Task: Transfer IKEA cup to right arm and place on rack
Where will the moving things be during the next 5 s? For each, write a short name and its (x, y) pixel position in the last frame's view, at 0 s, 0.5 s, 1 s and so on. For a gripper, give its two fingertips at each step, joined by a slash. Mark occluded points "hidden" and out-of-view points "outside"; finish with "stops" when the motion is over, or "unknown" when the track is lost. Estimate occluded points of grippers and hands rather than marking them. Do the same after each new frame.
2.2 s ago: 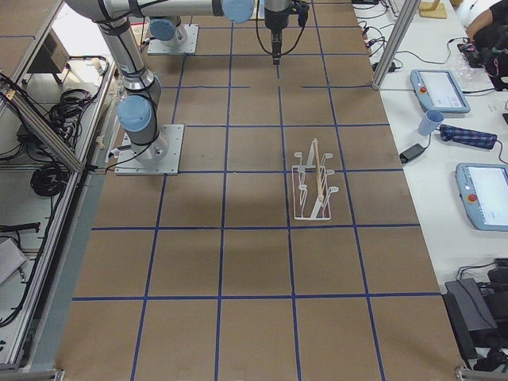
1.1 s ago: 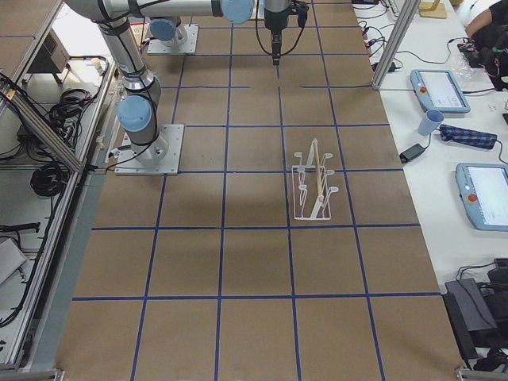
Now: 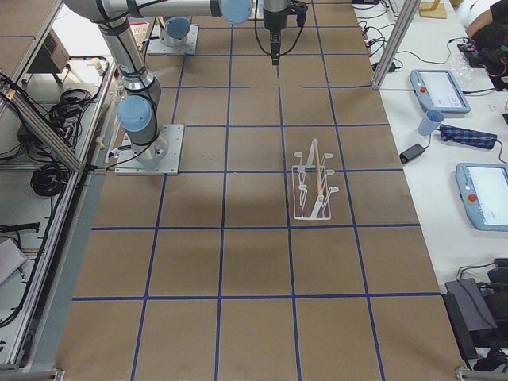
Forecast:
robot's left gripper: outside outside outside outside outside/(267, 4) (272, 1)/(266, 6) (271, 3)/(267, 6) (269, 3)/(269, 3) outside outside outside

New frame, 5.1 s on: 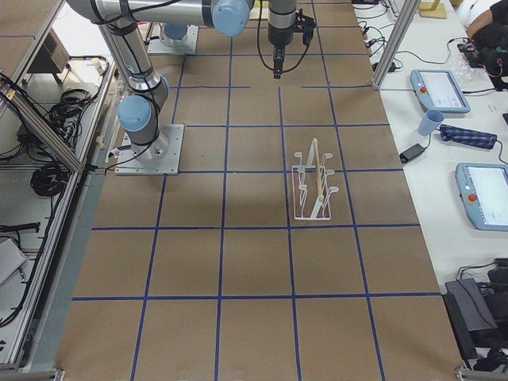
robot's left gripper: outside outside outside (265, 3)/(265, 2) (259, 12)/(258, 11) (256, 16)/(256, 15) stops
robot's right gripper: (279, 59)/(277, 79) (274, 68)/(271, 92) (267, 55)/(259, 80) (266, 29)/(252, 53) (271, 14)/(256, 38) (268, 5)/(252, 29) (264, 0)/(248, 24) outside/(246, 22) stops

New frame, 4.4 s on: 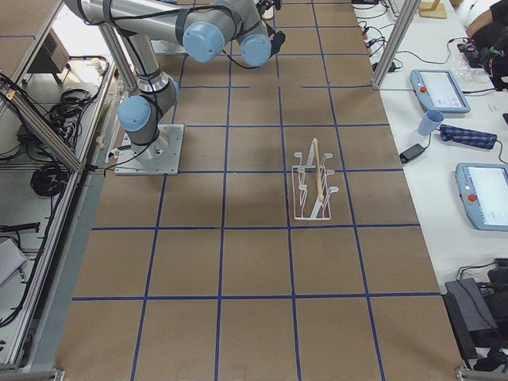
light blue cup: hidden hidden hidden hidden hidden hidden (263, 80) (276, 107) (289, 134) (296, 152) (296, 157)
robot's left gripper: (256, 17)/(256, 16) (255, 16)/(255, 15) (256, 16)/(255, 13) (256, 20)/(254, 6) (259, 20)/(256, 5) (261, 21)/(259, 7) (260, 29)/(256, 21) (270, 25)/(264, 27) outside/(273, 5) outside outside
robot's right gripper: (261, 1)/(244, 23) (260, 2)/(245, 21) (259, 3)/(247, 19) (259, 2)/(248, 18) (263, 5)/(251, 21) (264, 25)/(255, 43) (273, 73)/(269, 91) (291, 115)/(289, 130) (298, 131)/(297, 146) (301, 139)/(300, 154) (302, 144)/(302, 159)

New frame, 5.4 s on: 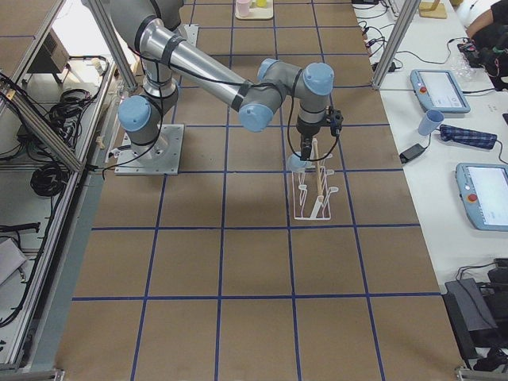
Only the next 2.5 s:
robot's right gripper: (304, 140)/(303, 160) (301, 121)/(300, 142) (279, 92)/(277, 113) (277, 71)/(276, 91) (275, 47)/(272, 64) (276, 42)/(274, 58)

